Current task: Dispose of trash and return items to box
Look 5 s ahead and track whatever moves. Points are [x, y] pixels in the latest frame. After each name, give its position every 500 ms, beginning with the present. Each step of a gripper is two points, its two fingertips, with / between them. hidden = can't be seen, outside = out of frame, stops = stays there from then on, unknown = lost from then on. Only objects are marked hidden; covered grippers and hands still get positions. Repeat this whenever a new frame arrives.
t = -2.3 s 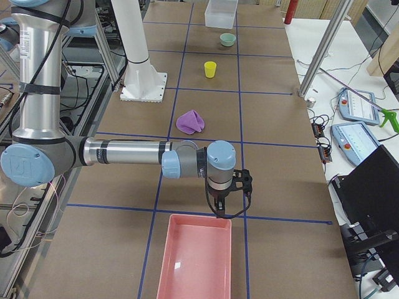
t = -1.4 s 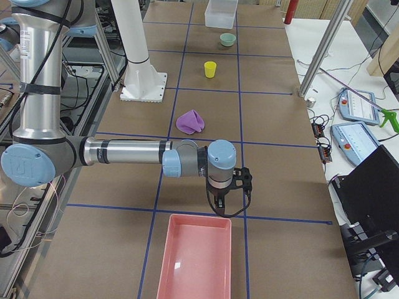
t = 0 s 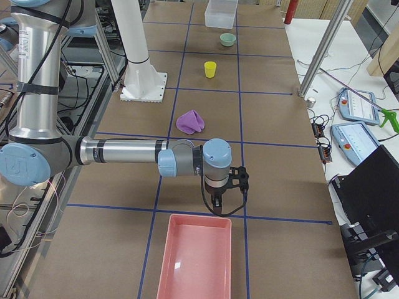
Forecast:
green bowl: [228, 39] [228, 39] [228, 39] [228, 40] [228, 40] [228, 40] [232, 29] [233, 18] [229, 8] [226, 1] [225, 3]
robot's left gripper: outside [224, 3]/[223, 9] [228, 15]/[229, 20] [229, 27]/[231, 33] [227, 30]/[229, 36] [227, 34]/[228, 37] [228, 30]/[228, 30] [234, 10]/[234, 10] outside outside outside
robot's right gripper: [215, 190]/[217, 211] [213, 186]/[215, 207] [209, 184]/[211, 205] stops

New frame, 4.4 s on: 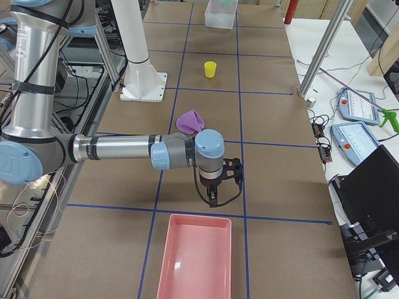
green bowl: [226, 1] [225, 3] [225, 5] [225, 7] [225, 9] stops
robot's left gripper: outside outside outside [225, 0]/[225, 1] outside outside [227, 5]/[228, 9] [221, 24]/[222, 28] [210, 42]/[211, 49] [208, 57]/[209, 64] [208, 59]/[209, 66]
robot's right gripper: [211, 183]/[213, 204] [211, 183]/[213, 204] [210, 183]/[213, 204] [210, 183]/[212, 204] [210, 183]/[212, 204] [210, 183]/[212, 204] [211, 181]/[212, 201] [211, 154]/[208, 172] [207, 130]/[203, 145] [206, 124]/[202, 138] [206, 123]/[202, 138]

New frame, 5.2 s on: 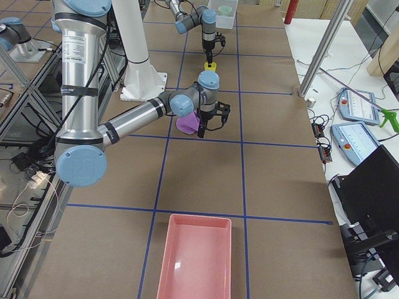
yellow cup: [210, 69] [214, 56] [218, 42] [221, 33] [223, 27] [224, 22] [225, 16] [227, 10] [228, 4] stops
purple cloth: [190, 122] [190, 122] [190, 122] [190, 122] [190, 123] [191, 123] [194, 139] [199, 163] [204, 187] [200, 246] [196, 268]
robot's left gripper: [208, 62]/[209, 68] [209, 64]/[209, 65] [217, 44]/[217, 44] [222, 24]/[222, 24] [223, 20]/[223, 20] [224, 17]/[224, 18] [226, 11]/[226, 12] outside outside outside [227, 2]/[227, 2]
robot's right gripper: [205, 124]/[201, 138] [203, 122]/[199, 136] [198, 116]/[195, 129] [193, 108]/[189, 120] [195, 108]/[191, 120] [195, 114]/[193, 118] [197, 116]/[197, 117] [204, 133]/[204, 134] [210, 186]/[211, 187] [209, 249]/[209, 250] [200, 263]/[201, 272]

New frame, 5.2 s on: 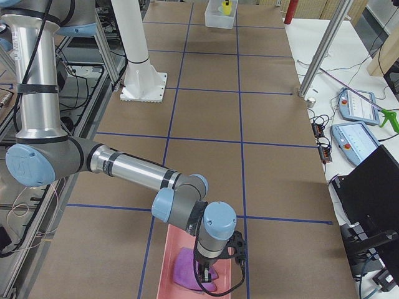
yellow cup: [227, 7] [226, 11] [226, 15] [225, 19] stops
robot's left gripper: [226, 4]/[226, 4] [224, 9]/[224, 9] [224, 14]/[224, 14] [226, 13]/[225, 16] [229, 3]/[228, 7] outside outside/[228, 3] outside/[223, 4] outside/[221, 1] outside outside
robot's right gripper: [201, 259]/[202, 277] [206, 248]/[208, 277] [223, 210]/[225, 235] [230, 172]/[231, 193] [229, 151]/[229, 170] [226, 137]/[225, 154] [221, 139]/[221, 156] [219, 158]/[221, 177] [218, 162]/[219, 181] [216, 167]/[216, 187] [216, 168]/[216, 188]

